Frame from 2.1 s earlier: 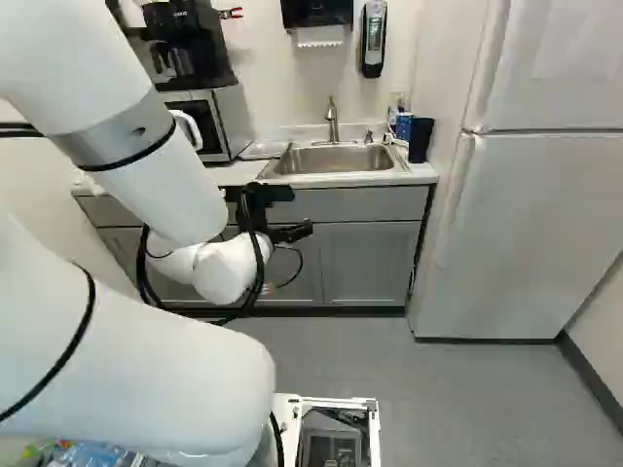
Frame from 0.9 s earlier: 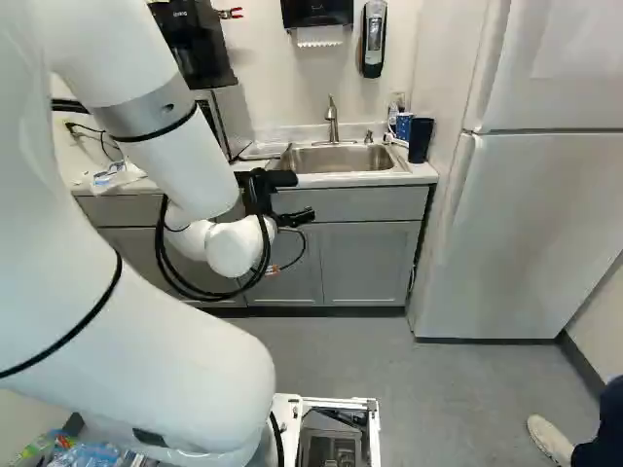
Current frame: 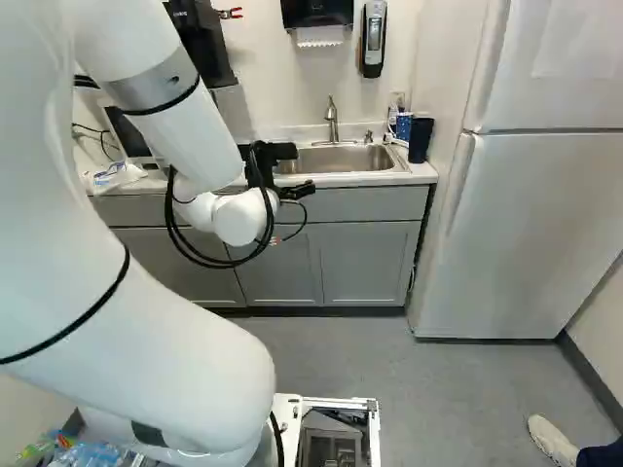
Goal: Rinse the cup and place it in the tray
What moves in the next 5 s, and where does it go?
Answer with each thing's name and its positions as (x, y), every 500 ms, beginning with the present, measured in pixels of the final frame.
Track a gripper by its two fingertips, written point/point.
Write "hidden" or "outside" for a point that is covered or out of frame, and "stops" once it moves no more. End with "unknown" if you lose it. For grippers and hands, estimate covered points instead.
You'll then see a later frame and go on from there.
black gripper with orange tips: (313, 185)/(264, 187) (312, 171)/(263, 173) (312, 161)/(262, 163) (312, 152)/(261, 154) (312, 143)/(260, 145) (312, 134)/(258, 136) (311, 124)/(257, 126) (311, 114)/(255, 116) (310, 106)/(253, 108) (310, 100)/(252, 102) (310, 96)/(251, 98)

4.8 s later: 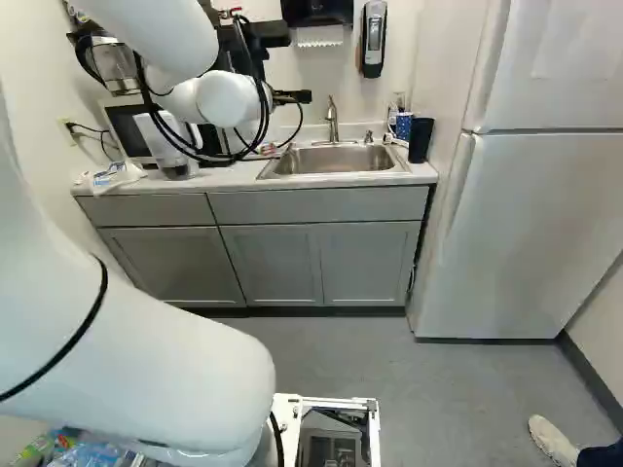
metal faucet lever: (331, 104) (331, 104) (331, 104) (330, 104) (327, 105) (324, 105) (320, 106) (305, 108) (283, 110) (277, 112) (276, 114)

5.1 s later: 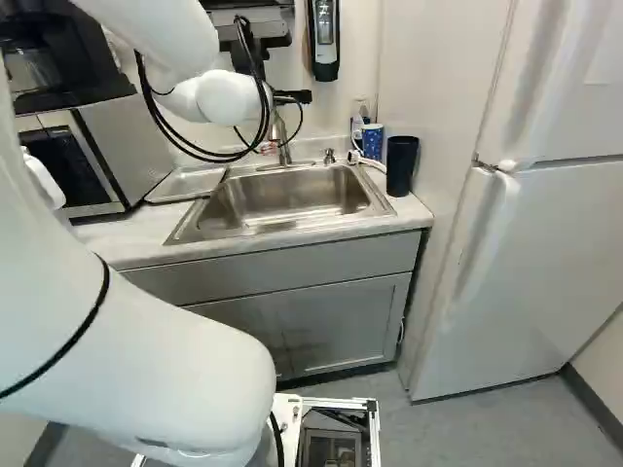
black gripper with orange tips: (310, 96)/(252, 98) (312, 99)/(258, 100) (315, 102)/(263, 102) (316, 105)/(266, 104) (318, 109)/(269, 106) (319, 110)/(273, 107) (319, 105)/(274, 103) (319, 101)/(274, 100) (319, 98)/(274, 98) (318, 99)/(272, 99) (315, 100)/(267, 100)

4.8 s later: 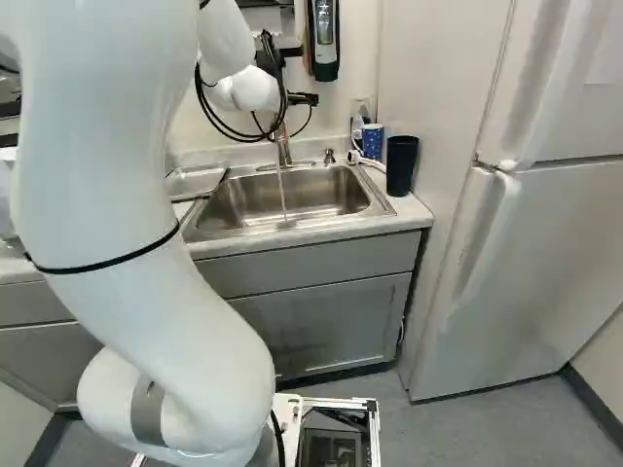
black gripper with orange tips: (316, 99)/(270, 99) (312, 101)/(262, 101) (309, 106)/(257, 107) (306, 113)/(252, 114) (304, 131)/(251, 132) (303, 151)/(252, 155) (302, 170)/(251, 173) (301, 181)/(250, 183) (300, 186)/(250, 188) (302, 180)/(252, 179) (305, 173)/(255, 169)

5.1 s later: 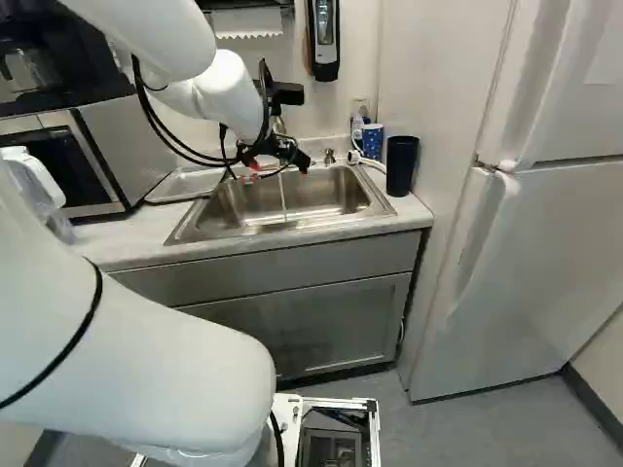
black gripper with orange tips: (305, 172)/(256, 167) (306, 169)/(258, 159) (309, 167)/(264, 151) (313, 163)/(269, 143) (317, 157)/(274, 137) (324, 148)/(279, 131) (332, 138)/(285, 126) (338, 134)/(291, 123) (345, 136)/(299, 123) (354, 144)/(311, 126) (362, 155)/(324, 135)

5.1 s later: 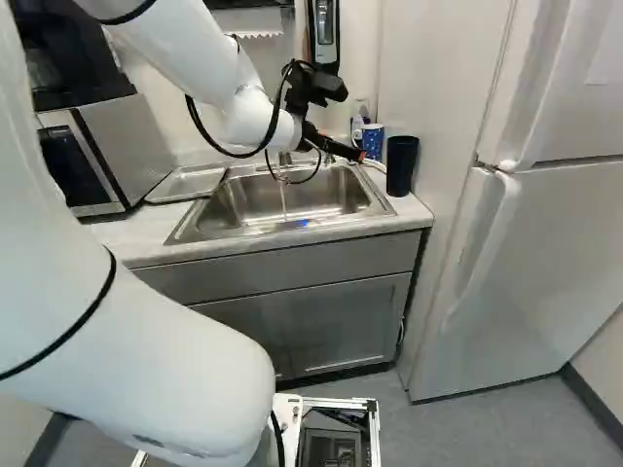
black gripper with orange tips: (363, 158)/(326, 137) (373, 165)/(340, 146) (385, 172)/(355, 152) (393, 172)/(366, 151) (396, 172)/(371, 151) (398, 171)/(374, 151) (405, 169)/(381, 149) (414, 169)/(391, 148) (419, 169)/(396, 149) (421, 171)/(398, 150) (422, 172)/(400, 152)

